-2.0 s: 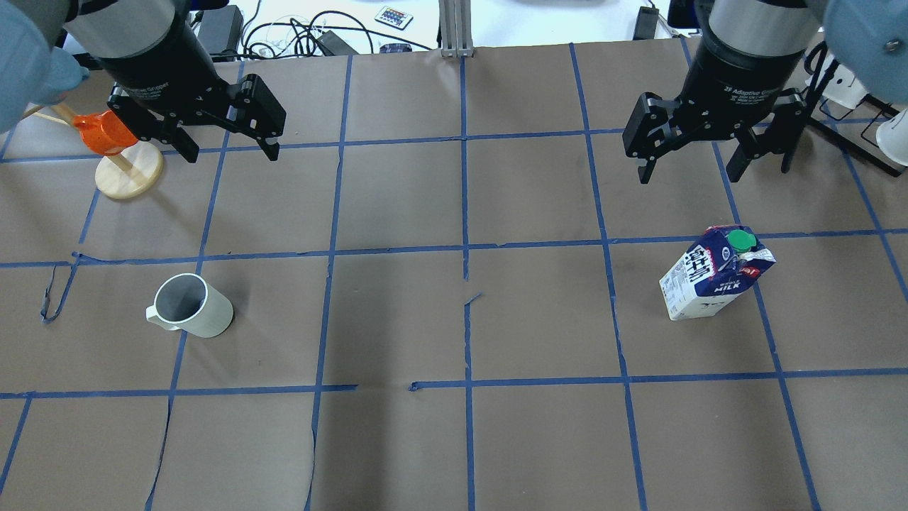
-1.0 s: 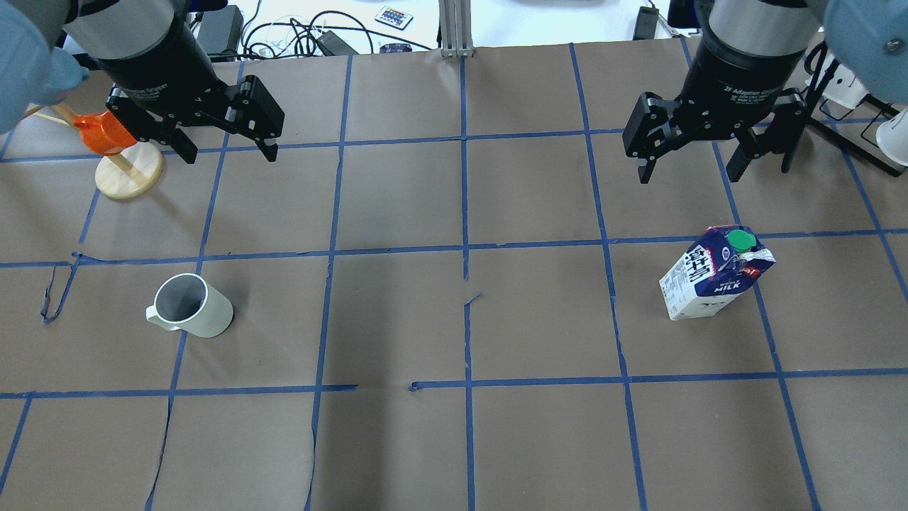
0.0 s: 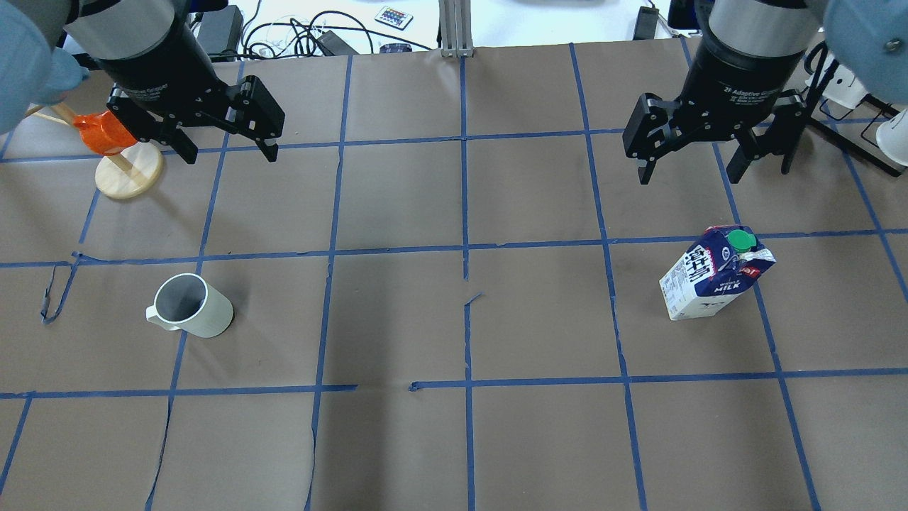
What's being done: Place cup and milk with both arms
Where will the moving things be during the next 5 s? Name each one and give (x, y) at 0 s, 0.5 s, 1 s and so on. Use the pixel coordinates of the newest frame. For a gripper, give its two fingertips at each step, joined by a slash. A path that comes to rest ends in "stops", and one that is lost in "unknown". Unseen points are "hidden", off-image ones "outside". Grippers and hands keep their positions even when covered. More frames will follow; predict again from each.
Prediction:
white mug: (191, 305) (191, 305) (191, 305) (191, 305) (191, 305) (192, 305) (193, 298) (256, 272) (380, 271) (440, 273) (448, 278)
robot's left gripper: (198, 158)/(272, 155) (197, 158)/(271, 155) (193, 160)/(267, 157) (178, 218)/(239, 215) (186, 290)/(237, 291) (196, 307)/(233, 309) (214, 298)/(217, 298) (281, 270)/(284, 270) (404, 267)/(407, 267) (475, 272)/(478, 271) (468, 280)/(496, 276)
robot's right gripper: (645, 178)/(726, 178) (645, 179)/(727, 178) (647, 178)/(728, 177) (656, 178)/(739, 178) (680, 182)/(756, 180) (701, 203)/(769, 201) (708, 225)/(773, 225) (711, 241)/(775, 236) (710, 238)/(771, 231) (708, 239)/(765, 232) (710, 240)/(758, 234)

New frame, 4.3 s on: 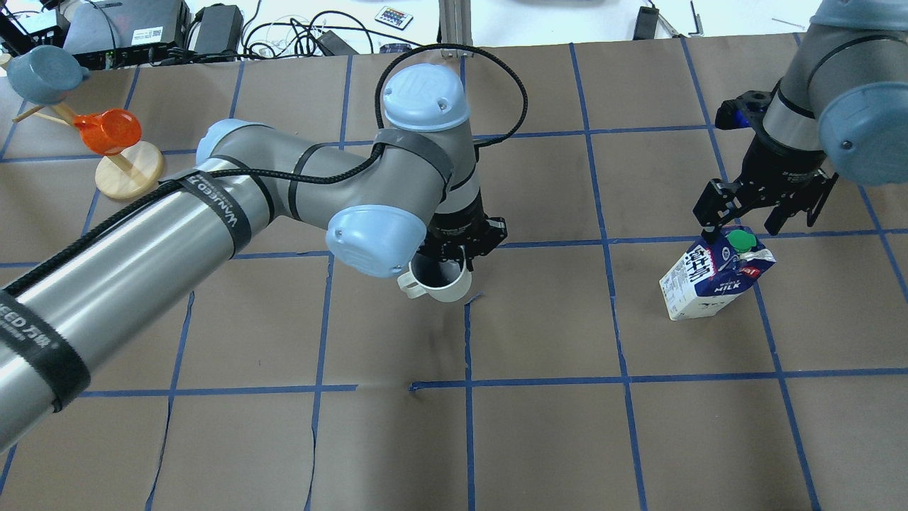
white mug: (437, 271) (445, 276) (453, 281) (460, 285) stops
milk carton with green cap: (715, 273) (717, 270) (719, 268) (722, 264) (704, 251) (638, 238) (580, 238) (543, 245) (534, 254) (530, 257) (526, 260)
robot's left gripper: (463, 266)/(466, 265) (474, 280)/(488, 278) (453, 250)/(506, 243) (386, 181)/(453, 174) (261, 193)/(334, 187) (211, 180)/(282, 177) (211, 170)/(282, 167) stops
robot's right gripper: (708, 239)/(767, 231) (709, 240)/(762, 233) (718, 241)/(748, 237) (724, 233)/(746, 231) (716, 220)/(738, 218) (641, 204)/(664, 204) (562, 196)/(584, 196) (538, 211)/(560, 212) (524, 223)/(546, 222) (521, 226)/(543, 226) (518, 227)/(539, 226)

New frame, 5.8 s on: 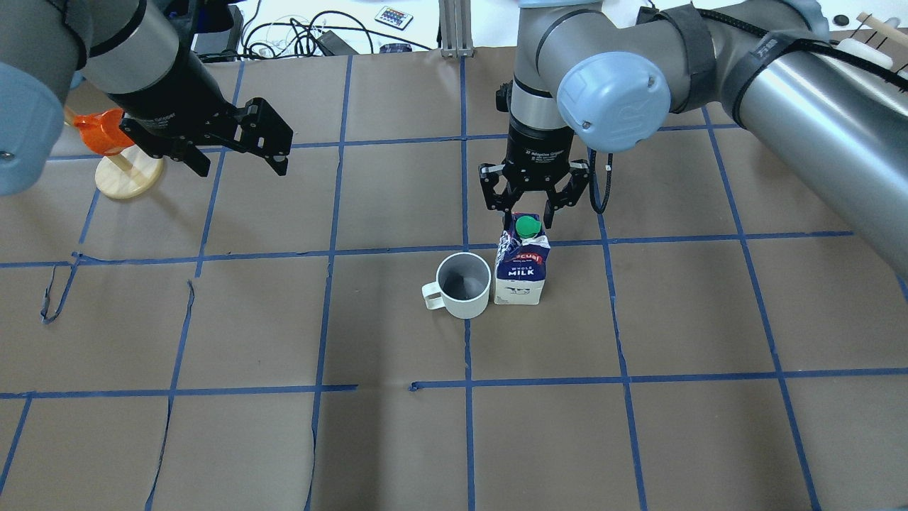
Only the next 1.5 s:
robot's right gripper: (509, 225)/(545, 224) (515, 182)/(580, 182) (598, 148)/(675, 146) (614, 154)/(692, 151)

